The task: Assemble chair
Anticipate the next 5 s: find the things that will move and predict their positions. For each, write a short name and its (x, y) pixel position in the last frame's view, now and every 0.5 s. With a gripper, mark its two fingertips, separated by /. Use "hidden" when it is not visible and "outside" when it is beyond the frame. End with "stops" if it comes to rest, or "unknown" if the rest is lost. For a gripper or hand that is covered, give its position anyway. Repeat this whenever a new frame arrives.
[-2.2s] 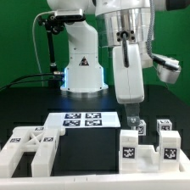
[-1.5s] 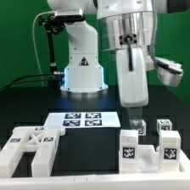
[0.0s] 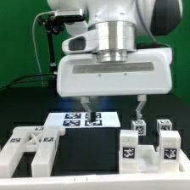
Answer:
white chair seat with legs: (149, 157) (149, 157) (149, 157) (149, 157) (150, 157) (150, 157) (145, 154) (114, 125) (114, 126) (109, 122) (104, 128)
gripper: (93, 121)/(129, 120) (95, 132)/(130, 132) (104, 156)/(139, 158) (105, 162)/(140, 164) (120, 163)/(123, 163) (120, 162)/(122, 163) (108, 158)/(110, 159) (85, 126)/(87, 126) (86, 116)/(87, 116) (82, 118)/(83, 118) (78, 127)/(80, 127)

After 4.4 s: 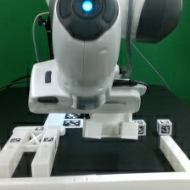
white chair seat with legs: (110, 121) (104, 127) (104, 130) (104, 133) (104, 136) stops
gripper: (83, 117)/(85, 117) (78, 124)/(80, 124) (80, 132)/(81, 132) (78, 133)/(80, 134) (64, 135)/(91, 136) (62, 136)/(92, 137) (56, 135)/(88, 136) (45, 131)/(81, 131) (25, 113)/(62, 113) (22, 113)/(58, 113) (20, 127)/(54, 125)

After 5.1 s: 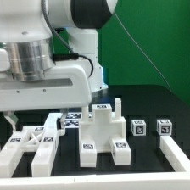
white chair backrest: (31, 147) (31, 147) (31, 147) (31, 147) (32, 147) (36, 136) (45, 107) (55, 84) (70, 87) (100, 83) (103, 85)
gripper: (22, 131)/(56, 129) (21, 146)/(55, 146) (27, 151)/(59, 150) (31, 153)/(62, 153) (39, 153)/(53, 153) (39, 152)/(53, 152) (37, 117)/(52, 116) (73, 82)/(88, 81) (82, 87)/(97, 86) (109, 83)/(124, 82) (115, 86)/(129, 85)

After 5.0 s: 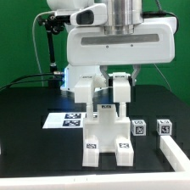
white chair seat with legs: (107, 136) (107, 136) (107, 135) (106, 135) (102, 135) (96, 137) stops
white chair backrest: (103, 85) (107, 88) (106, 91) (105, 99) (102, 106) (96, 111) stops
gripper: (115, 86)/(129, 85) (119, 91)/(132, 90) (116, 93)/(130, 92) (115, 102)/(129, 102) (113, 107)/(127, 107) (105, 108)/(135, 108) (104, 108)/(136, 107) (111, 85)/(143, 84) (113, 88)/(145, 87) (148, 84)/(177, 84) (150, 90)/(179, 89)

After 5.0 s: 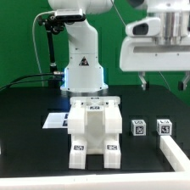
white cube nut with tags: (164, 127) (164, 127) (166, 127) (168, 127) (169, 127) (152, 84) (148, 72) (126, 79) (118, 83) (116, 86) (114, 91)
gripper: (150, 90)/(179, 89) (155, 116)/(182, 116) (157, 126)/(183, 127) (164, 126)/(176, 127) (164, 126)/(176, 126) (146, 84)/(159, 84) (141, 71)/(154, 71) (121, 75)/(134, 74) (110, 83)/(124, 82) (102, 86)/(116, 86) (103, 91)/(117, 91)

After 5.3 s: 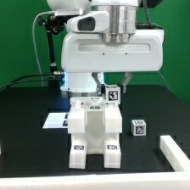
white cube nut with tags: (113, 94) (112, 95) (112, 97) (110, 97) (110, 97) (111, 97) (113, 97) (112, 97) stops
gripper: (104, 93)/(118, 93) (104, 96)/(117, 96) (104, 96)/(117, 96) (95, 97)/(125, 96) (94, 97)/(125, 95) (97, 98)/(128, 96) (105, 97)/(119, 96) (106, 97)/(120, 97) (107, 96)/(119, 97) (106, 95)/(122, 99) (96, 94)/(127, 94)

